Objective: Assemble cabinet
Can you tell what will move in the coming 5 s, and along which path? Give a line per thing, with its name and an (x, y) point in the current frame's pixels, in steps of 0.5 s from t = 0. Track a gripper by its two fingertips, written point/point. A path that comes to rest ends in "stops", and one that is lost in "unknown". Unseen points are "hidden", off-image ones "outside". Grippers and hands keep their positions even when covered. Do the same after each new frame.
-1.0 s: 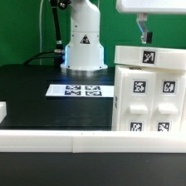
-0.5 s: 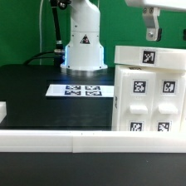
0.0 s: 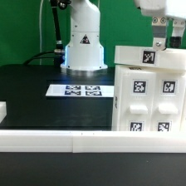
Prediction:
white cabinet top: (153, 58) (155, 58) (157, 58) (158, 58) (158, 58) (159, 57) (157, 58) (153, 60) (151, 60) stops
gripper: (161, 49)/(173, 47) (153, 51)/(166, 50) (151, 51)/(168, 50) (143, 51)/(175, 52) (140, 50)/(174, 52) (145, 50)/(162, 50) (154, 50)/(156, 50) (162, 49)/(158, 49) (164, 37)/(166, 33) (152, 42)/(184, 39) (145, 41)/outside

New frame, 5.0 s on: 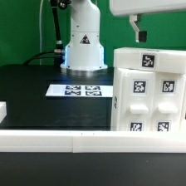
white cabinet top: (151, 60) (151, 60) (151, 60) (151, 60) (151, 60) (152, 59) (155, 59) (157, 59) (157, 59) (155, 60) (153, 60)
gripper: (145, 41)/outside (142, 41)/(184, 40) (146, 41)/(171, 42) (158, 52)/(159, 49) (154, 58)/(159, 54) (148, 56)/(163, 55) (140, 55)/(170, 56) (139, 54)/(172, 57) (141, 54)/(168, 58) (147, 55)/(157, 58) (154, 56)/(154, 59)

